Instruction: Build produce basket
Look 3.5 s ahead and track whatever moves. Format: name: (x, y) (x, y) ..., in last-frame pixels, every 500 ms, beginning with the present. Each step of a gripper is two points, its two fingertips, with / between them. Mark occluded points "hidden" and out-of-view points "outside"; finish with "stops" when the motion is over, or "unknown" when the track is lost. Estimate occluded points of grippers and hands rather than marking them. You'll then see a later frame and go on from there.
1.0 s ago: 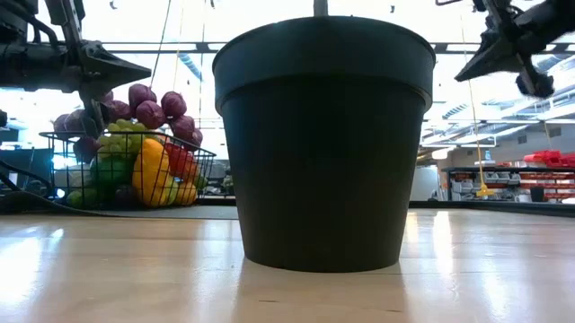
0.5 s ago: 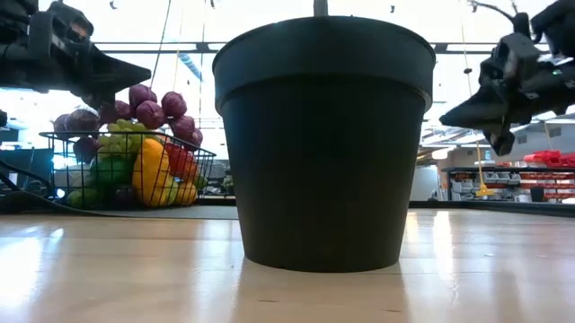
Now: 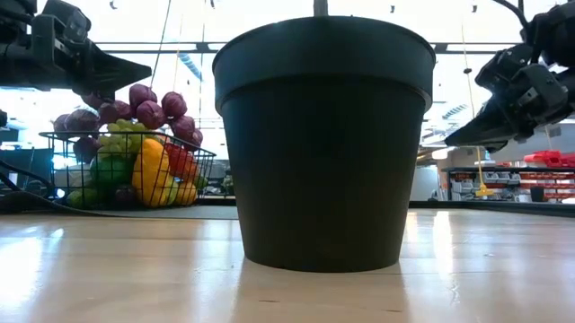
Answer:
robot's right gripper: (445, 142)/(445, 142) (432, 106)/(431, 107) (434, 103)/(434, 104) (437, 84)/(437, 85) (443, 80)/(442, 81) stops

